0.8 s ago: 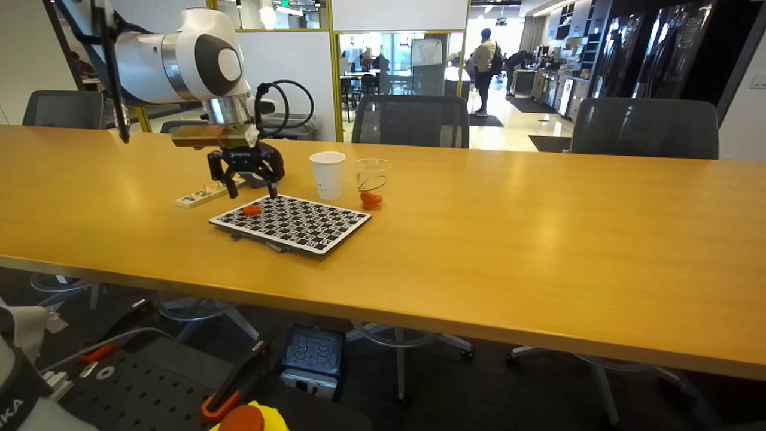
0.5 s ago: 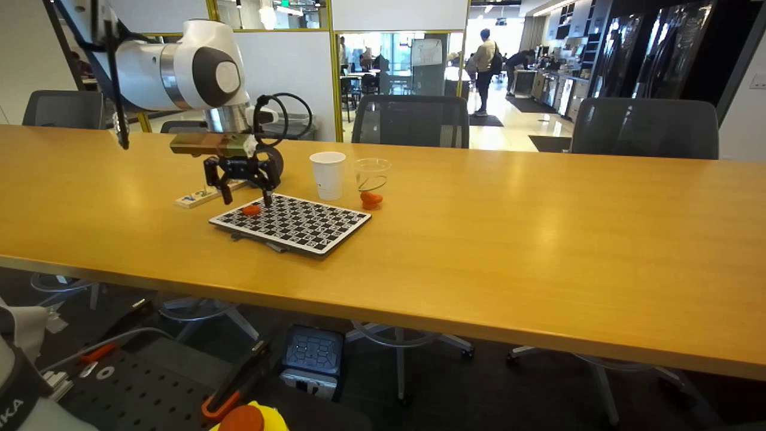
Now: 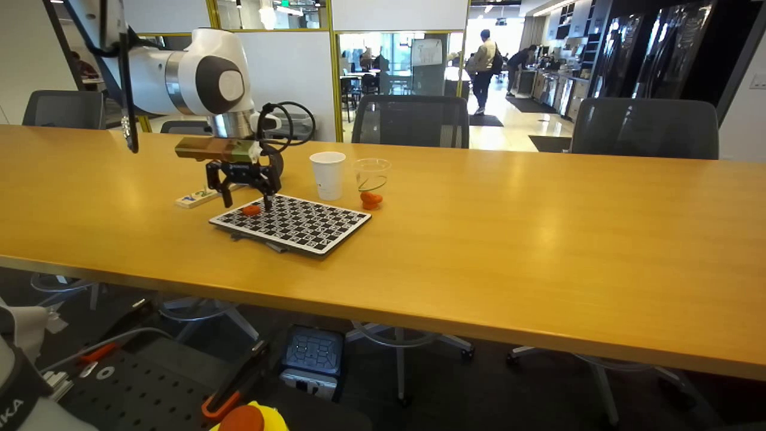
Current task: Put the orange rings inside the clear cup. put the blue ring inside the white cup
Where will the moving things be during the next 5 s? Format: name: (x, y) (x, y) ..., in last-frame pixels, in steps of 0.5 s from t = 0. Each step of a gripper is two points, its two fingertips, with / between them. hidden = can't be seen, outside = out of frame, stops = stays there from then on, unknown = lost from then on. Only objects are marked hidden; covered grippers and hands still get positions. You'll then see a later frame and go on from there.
orange ring: (251, 211) (251, 211) (254, 210) (257, 210) (270, 203) (301, 181) (334, 154) (356, 155) (365, 160) (371, 174) (376, 187)
gripper: (267, 208)/(231, 206) (272, 208)/(236, 205) (274, 210)/(238, 206) (269, 212)/(250, 210) (277, 209)/(261, 208) (312, 178)/(296, 179) (344, 156)/(328, 157) (366, 155)/(350, 156) (375, 162)/(359, 162) (384, 160)/(355, 160) (363, 155)/(327, 156)

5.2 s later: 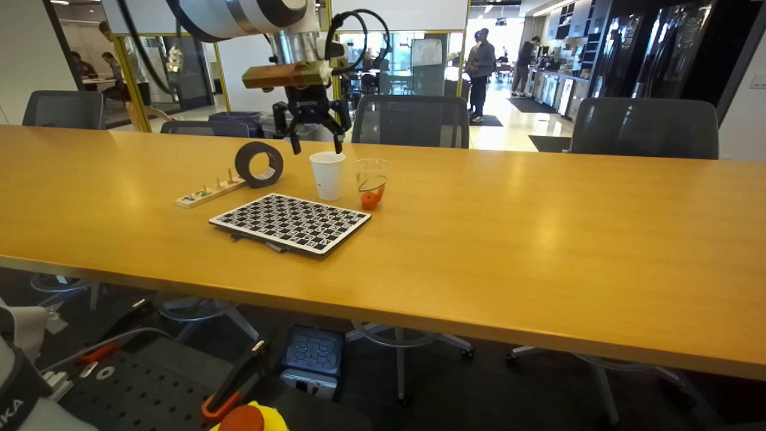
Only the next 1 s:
gripper: (339, 152)/(300, 154) (278, 135)/(234, 139) (251, 90)/(199, 100)

